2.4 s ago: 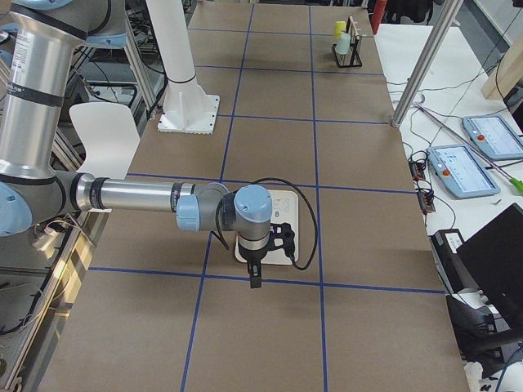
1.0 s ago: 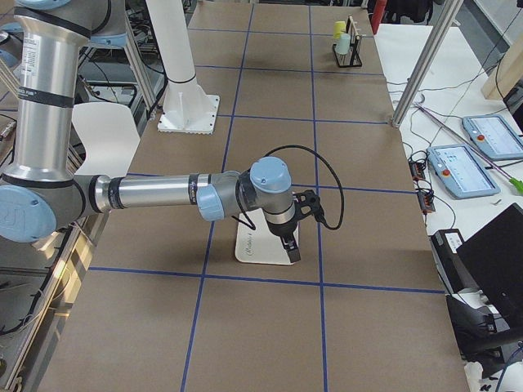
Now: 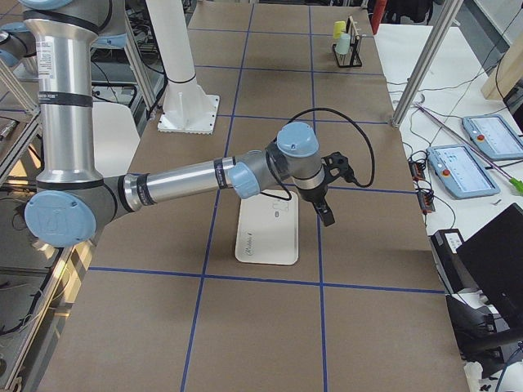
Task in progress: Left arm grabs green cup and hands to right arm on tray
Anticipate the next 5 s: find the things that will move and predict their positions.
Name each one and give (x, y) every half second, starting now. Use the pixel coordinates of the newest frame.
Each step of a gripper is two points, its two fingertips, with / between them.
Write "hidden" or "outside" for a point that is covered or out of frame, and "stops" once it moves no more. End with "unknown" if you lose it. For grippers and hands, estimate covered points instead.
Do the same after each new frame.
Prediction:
pale green cup: (343, 43) (343, 43) (343, 43) (343, 43) (343, 43) (344, 42) (347, 33) (349, 25) (345, 20) (338, 17) (329, 14)
left gripper: (329, 225)/(330, 222) (330, 214)/(331, 211) (331, 203)/(333, 200) (332, 192)/(334, 189) (332, 190)/(334, 187) (332, 189)/(334, 187) (332, 188)/(335, 186) (333, 187)/(336, 185) (334, 170)/(337, 168) (326, 134)/(330, 132) (316, 92)/(322, 90)
right gripper: outside outside outside (342, 42)/(343, 38) (342, 43)/(343, 38) (343, 43)/(344, 38) (345, 33)/(347, 28) (348, 24)/(349, 19) (344, 18)/(346, 14) (336, 14)/(339, 10) (327, 9)/(332, 6)

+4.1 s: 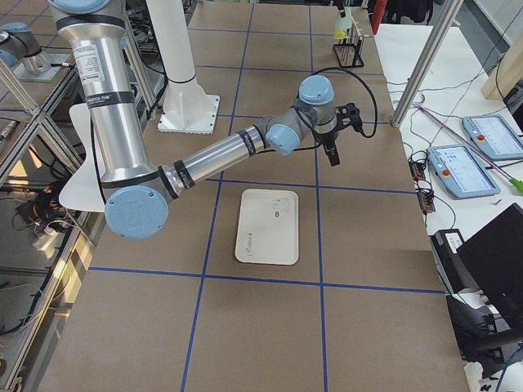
pale green cup: (344, 19) (336, 16) (327, 14) (319, 11) (304, 9) (294, 7) (288, 7) (285, 7) (283, 7) stops
left gripper: (334, 166)/(337, 163) (324, 124)/(328, 122) (314, 82)/(320, 80) (304, 40)/(312, 39) (299, 16)/(309, 15) (283, 5)/(293, 5) (274, 2)/(285, 3) stops
right gripper: (342, 17)/(345, 13) (334, 12)/(337, 9) (325, 8)/(330, 5) (317, 3)/(322, 1) outside outside outside outside outside (275, 2)/(287, 2) (275, 2)/(287, 2)

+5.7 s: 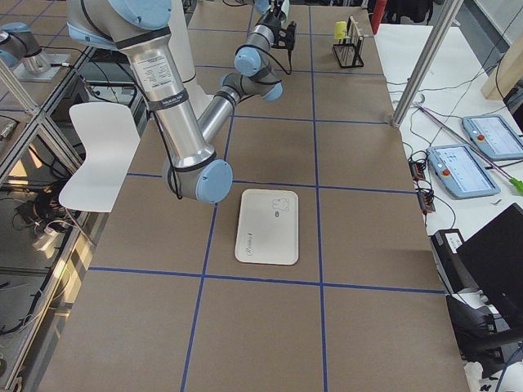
pale green cup: (281, 7) (281, 8) (282, 9) (282, 9) (284, 13) (287, 19) (299, 55) (318, 110) (310, 138) (300, 163) (289, 187)
left gripper: (271, 2)/(283, 3) (272, 2)/(283, 3) (274, 3)/(283, 4) (277, 4)/(283, 5) (279, 7)/(284, 8) (282, 11)/(286, 12) (294, 47)/(298, 48) (313, 104)/(316, 106) (307, 131)/(309, 133) (298, 154)/(300, 156) (289, 177)/(290, 179)
right gripper: (275, 2)/(287, 2) (275, 2)/(287, 2) (275, 2)/(287, 2) (274, 2)/(288, 2) (275, 5)/(288, 5) (277, 8)/(288, 8) (285, 18)/(292, 17) (296, 33)/(298, 30) (297, 27)/(299, 24) (297, 18)/(299, 16) (297, 10)/(298, 8)

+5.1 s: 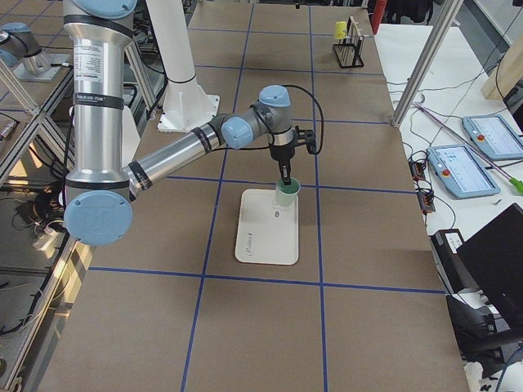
pale green cup: (287, 193) (283, 203) (279, 209) (276, 207) stops
left gripper: (287, 182)/(288, 185) (283, 194)/(283, 196) (278, 201)/(279, 204) (275, 199)/(275, 202) (273, 199)/(274, 201) (273, 200)/(275, 202) (280, 206)/(282, 207) (288, 213)/(290, 212) (278, 236)/(280, 234) (267, 261)/(268, 258) (260, 277)/(260, 273)

